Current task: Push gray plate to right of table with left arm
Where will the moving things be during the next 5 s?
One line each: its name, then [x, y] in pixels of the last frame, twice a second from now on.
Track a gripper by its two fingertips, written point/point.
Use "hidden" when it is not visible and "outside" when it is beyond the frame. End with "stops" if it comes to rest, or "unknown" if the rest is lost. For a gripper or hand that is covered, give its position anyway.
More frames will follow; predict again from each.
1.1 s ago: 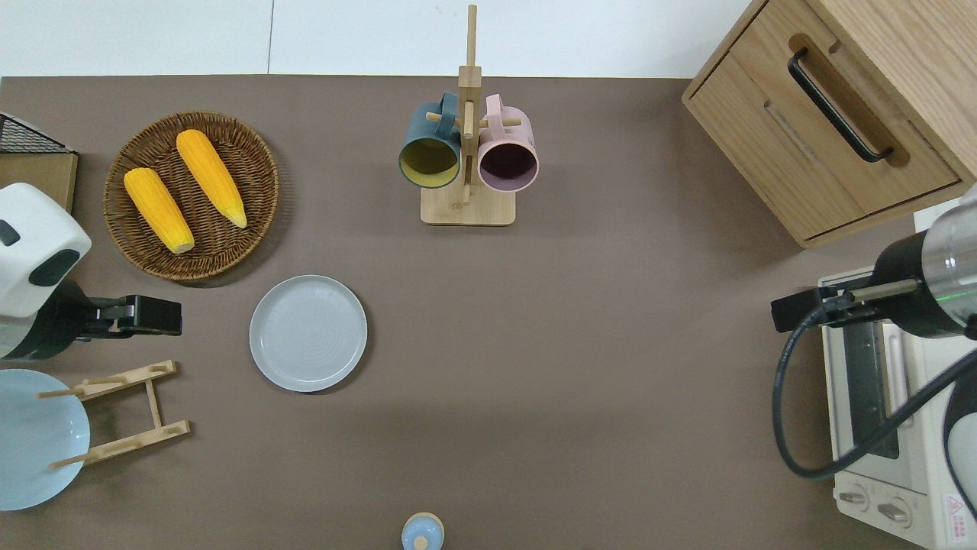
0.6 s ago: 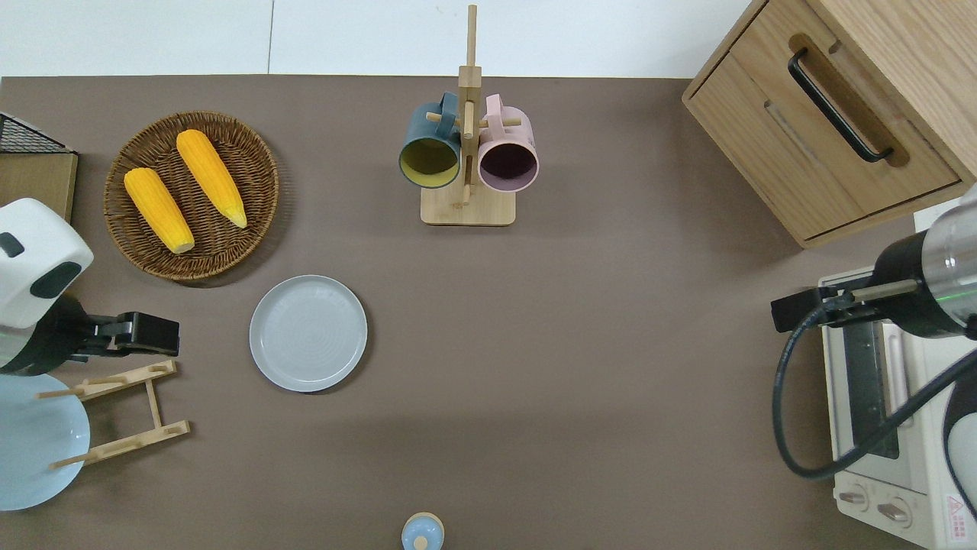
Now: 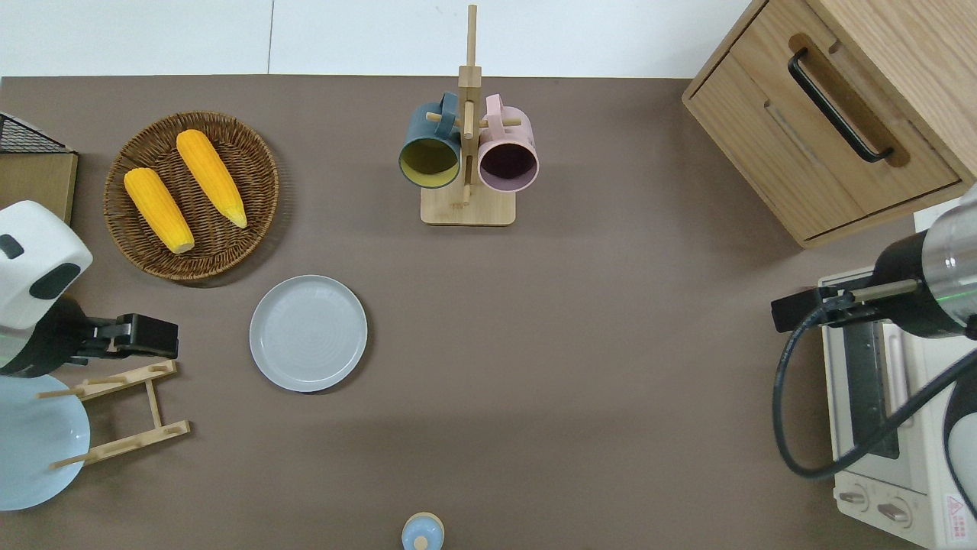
gray plate: [308, 333] [308, 333] [308, 333] [308, 333] [308, 333] [308, 333] [308, 333] [308, 333] [308, 337] [318, 350] [335, 354]
robot's left gripper: [174, 350]/[90, 356] [180, 353]/[100, 361] [214, 340]/[142, 354] [241, 343]/[175, 357] [264, 355]/[204, 370] [278, 366]/[221, 381] [286, 369]/[233, 385] [289, 368]/[239, 384] [283, 372]/[252, 381] [275, 371]/[271, 373] [279, 371]/[277, 372]

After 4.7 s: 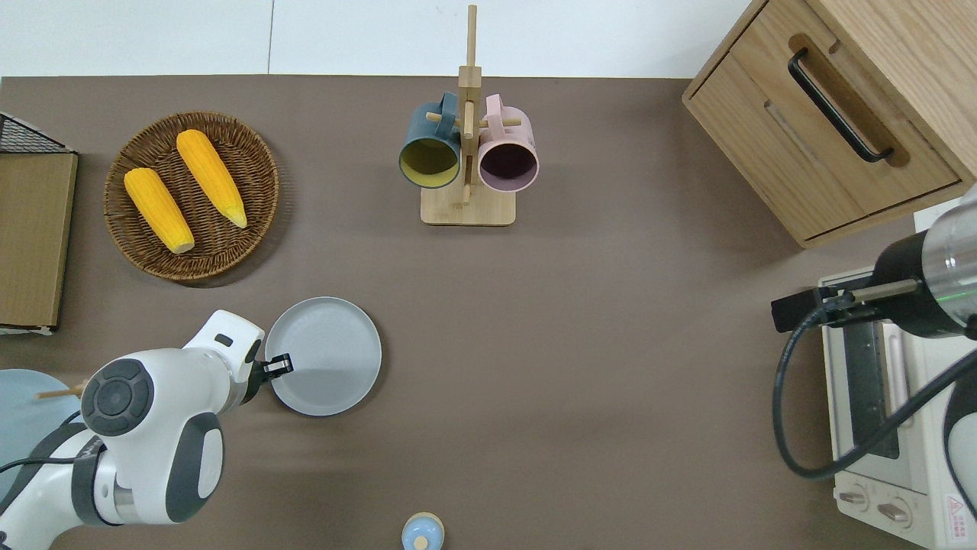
gray plate: [324, 356] [341, 353] [375, 355] [424, 356] [482, 356] [537, 356] [579, 358] [593, 358] stops
robot's left gripper: [275, 371]/[272, 372] [290, 371]/[288, 372] [323, 376]/[321, 376] [371, 381]/[369, 382] [436, 385]/[435, 386] [493, 387]/[491, 388] [535, 390]/[533, 391] [557, 389]/[552, 393] [569, 371]/[532, 399] [553, 351]/[506, 381] [497, 325]/[438, 350]

